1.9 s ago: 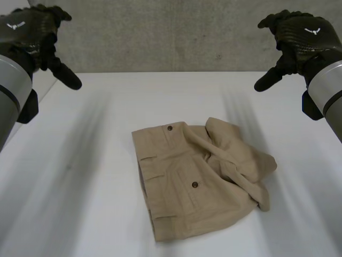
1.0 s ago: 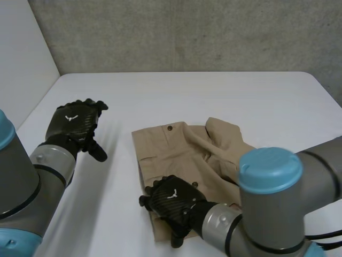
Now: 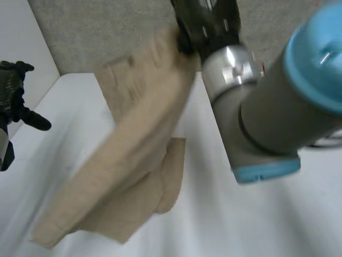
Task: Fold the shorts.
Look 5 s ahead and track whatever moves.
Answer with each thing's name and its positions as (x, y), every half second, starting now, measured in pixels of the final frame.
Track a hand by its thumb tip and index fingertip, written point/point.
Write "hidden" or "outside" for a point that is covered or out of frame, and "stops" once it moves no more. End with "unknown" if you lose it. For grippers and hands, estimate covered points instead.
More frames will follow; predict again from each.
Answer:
khaki shorts: (131, 149) (166, 179) (166, 179) (166, 179) (168, 178) (171, 175) (173, 172) (175, 174) (178, 175) stops
left robot hand: (48, 126)/(33, 69) (97, 173)/(99, 116) (114, 251)/(131, 190) (121, 247)/(136, 212) (130, 242)/(142, 206) (125, 229)/(138, 192) (129, 217)/(139, 183) (129, 230)/(143, 191) (130, 242)/(146, 199) (138, 251)/(155, 210) (144, 250)/(160, 214)
right robot hand: (184, 49)/(178, 29) (229, 140)/(219, 92) (243, 160)/(225, 146) (240, 161)/(221, 146) (240, 164)/(221, 147) (247, 162)/(229, 143) (248, 164)/(231, 144) (247, 165)/(234, 145) (246, 166)/(236, 147) stops

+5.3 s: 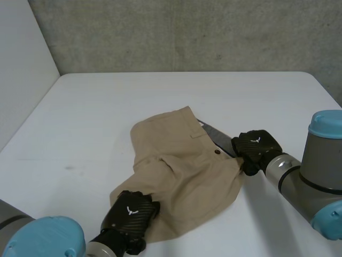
khaki shorts: (178, 176) (177, 174) (158, 134) (162, 119) (179, 116) (165, 66) (169, 148) (170, 177) (170, 181) (169, 181) (168, 179)
left robot hand: (141, 244)/(157, 208) (137, 237)/(152, 205) (88, 134)/(96, 110) (75, 67)/(78, 49) (98, 65)/(102, 49) outside (91, 191)/(99, 169) (96, 191)/(107, 155) (112, 157)/(124, 125) (118, 151)/(127, 133) (110, 162)/(119, 138)
right robot hand: (245, 169)/(236, 149) (245, 168)/(235, 149) (262, 108)/(255, 88) (263, 77)/(257, 56) (252, 73)/(246, 55) (254, 52)/(247, 35) (250, 170)/(236, 152) (258, 203)/(239, 185) (258, 202)/(240, 184) (258, 202)/(240, 184) (254, 193)/(240, 174)

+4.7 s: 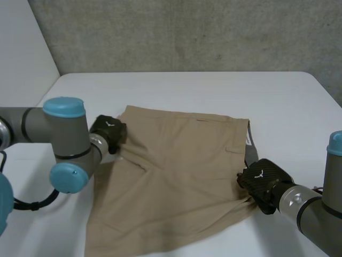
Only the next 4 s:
khaki shorts: (169, 180) (167, 178) (168, 176) (173, 176) (179, 176) (186, 172) (190, 170) stops
left robot hand: (115, 149)/(123, 135) (106, 170)/(116, 140) (96, 186)/(108, 149) (84, 197)/(98, 164) (73, 208)/(89, 179) (107, 170)/(120, 148) (134, 131)/(144, 107) (129, 137)/(139, 97) (122, 168)/(131, 119)
right robot hand: (258, 202)/(240, 184) (251, 186)/(239, 167) (253, 181)/(242, 161) (268, 192)/(252, 171) (283, 203)/(262, 181) (273, 176)/(257, 156) (270, 141)/(259, 111) (275, 155)/(267, 114) (271, 205)/(259, 173)

